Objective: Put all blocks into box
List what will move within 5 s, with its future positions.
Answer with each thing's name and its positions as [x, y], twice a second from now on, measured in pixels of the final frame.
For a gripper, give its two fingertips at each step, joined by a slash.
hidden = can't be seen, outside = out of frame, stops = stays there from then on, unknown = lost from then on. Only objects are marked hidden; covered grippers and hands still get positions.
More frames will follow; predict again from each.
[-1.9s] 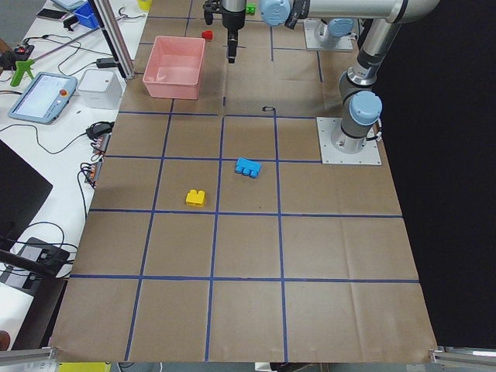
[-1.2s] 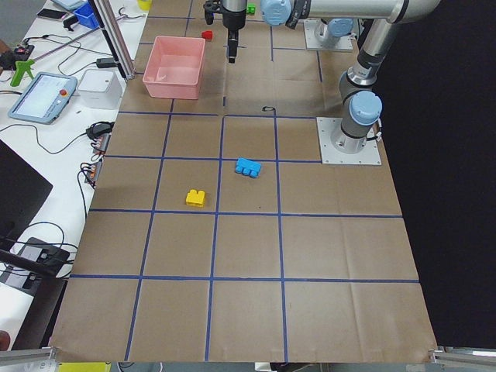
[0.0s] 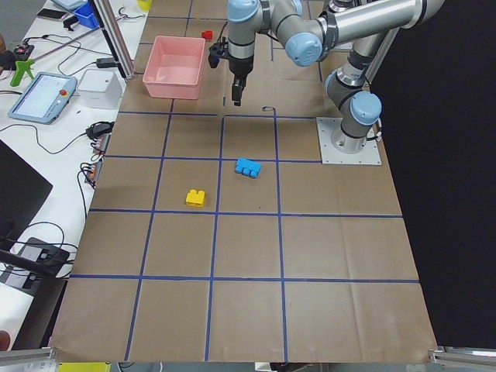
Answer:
blue block: [248, 167] [248, 167] [248, 167] [248, 167] [248, 167] [248, 167] [247, 168] [245, 168] [244, 168] [228, 149] [209, 120]
green block: hidden [250, 9] [250, 9] [250, 9] [250, 9] [250, 9] hidden hidden hidden [218, 12] [204, 36]
robot's left gripper: [238, 105]/[242, 87] [249, 141]/[255, 121] [245, 156]/[252, 137] [240, 166]/[248, 148] [236, 170]/[245, 153] [238, 174]/[248, 158] [242, 172]/[250, 158] [244, 173]/[250, 161] [238, 175]/[244, 164] [222, 159]/[227, 147] [210, 123]/[212, 110]
robot's right gripper: outside outside outside [248, 1]/outside [250, 9]/[248, 0] [250, 13]/[249, 5] [250, 13]/[249, 7] outside outside [210, 17]/[210, 13] [192, 40]/[193, 35]

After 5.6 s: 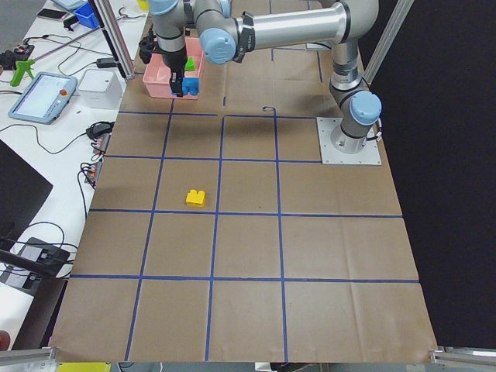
blue block: [185, 86] [178, 68] [171, 50] [174, 65] [176, 77] [176, 78] [176, 78] [176, 79] hidden [176, 79] [176, 79]
red block: hidden hidden [207, 35] hidden hidden hidden hidden hidden hidden [195, 71] [195, 71]
robot's left gripper: [181, 96]/[183, 83] [161, 74]/[162, 62] [167, 59]/[168, 49] [168, 70]/[169, 61] [171, 74]/[172, 62] [170, 57]/[171, 43] [176, 57]/[179, 42] [181, 91]/[186, 73] [183, 136]/[186, 115] [182, 172]/[186, 150] [185, 194]/[191, 173]
robot's right gripper: [188, 36]/[188, 28] [201, 9]/outside [209, 23]/[209, 13] [212, 38]/[212, 28] [210, 39]/[210, 29] [208, 39]/[209, 33] [206, 34]/[206, 30] [201, 21]/[202, 18] [191, 47]/[194, 45] [188, 53]/[193, 50] [192, 38]/[197, 29]

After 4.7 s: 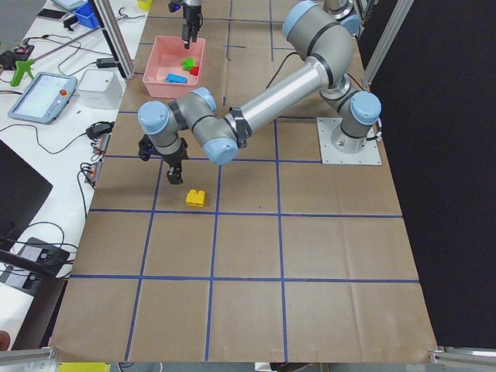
yellow block: [195, 198] [195, 198] [195, 198] [195, 198] [190, 186] [183, 162] [173, 105] [168, 75] [168, 65] hidden hidden
robot's left gripper: [182, 183]/[187, 161] [188, 200]/[196, 180] [193, 206]/[201, 187] [195, 205]/[200, 192] [191, 206]/[196, 193] [183, 170]/[188, 156] [171, 109]/[173, 97] [171, 68]/[170, 58] [170, 67]/[169, 58] [172, 74]/[171, 65] [171, 62]/[170, 47]
robot's right gripper: [189, 49]/[195, 43] [200, 22]/[202, 11] [230, 1]/outside [244, 2]/outside stops

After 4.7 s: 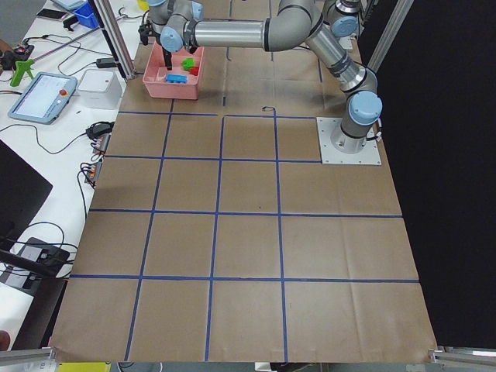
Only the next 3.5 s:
robot's left gripper: [170, 70]/[169, 56] [177, 58]/[177, 43] [204, 62]/[207, 48] [219, 58]/[222, 43] [222, 55]/[225, 40] stops

